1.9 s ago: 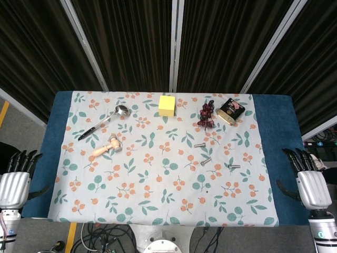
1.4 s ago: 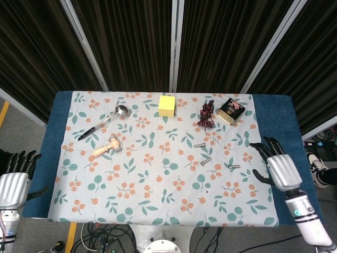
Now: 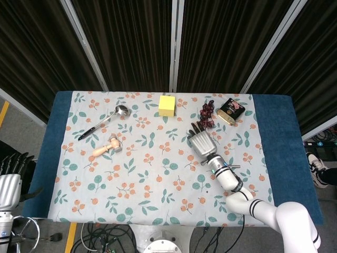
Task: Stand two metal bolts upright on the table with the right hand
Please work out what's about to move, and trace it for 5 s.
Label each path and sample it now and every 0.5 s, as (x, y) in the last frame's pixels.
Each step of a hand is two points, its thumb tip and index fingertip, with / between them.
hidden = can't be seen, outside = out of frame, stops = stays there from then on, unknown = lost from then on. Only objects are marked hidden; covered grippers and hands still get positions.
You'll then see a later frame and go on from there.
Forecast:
silver metal bolt: hidden hidden (193, 144) (185, 145) stops
right robot hand: (193, 145)/(187, 138) (194, 147)/(189, 139) (190, 146)/(188, 143) (184, 146)/(182, 143) (183, 145)/(182, 143) (184, 145)/(181, 141) (191, 147)/(186, 137) (211, 158)/(205, 149) (212, 162)/(207, 155) (210, 161)/(206, 156) (209, 160)/(207, 157)

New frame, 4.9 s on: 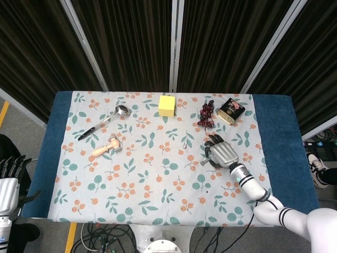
silver metal bolt: (206, 161) (206, 160) (207, 158) hidden hidden hidden hidden hidden (197, 165) stops
right robot hand: (209, 161)/(207, 157) (209, 158)/(206, 152) (205, 157)/(200, 149) (197, 160)/(192, 154) (194, 166)/(189, 160) (194, 167)/(188, 161) (194, 168)/(187, 163) (195, 168)/(187, 163) (212, 161)/(203, 147) (238, 167)/(237, 160) (239, 168)/(238, 162)

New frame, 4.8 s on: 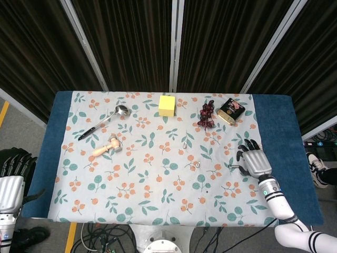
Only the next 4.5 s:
silver metal bolt: (234, 167) (234, 167) (234, 166) (234, 158) hidden hidden hidden hidden hidden (219, 157)
right robot hand: (239, 167)/(238, 161) (238, 169)/(237, 164) (238, 168)/(237, 164) (235, 160)/(231, 151) (220, 156)/(215, 148) (216, 157)/(211, 149) (216, 157)/(211, 150) (217, 158)/(212, 151) (222, 157)/(216, 146) (241, 153)/(234, 133)

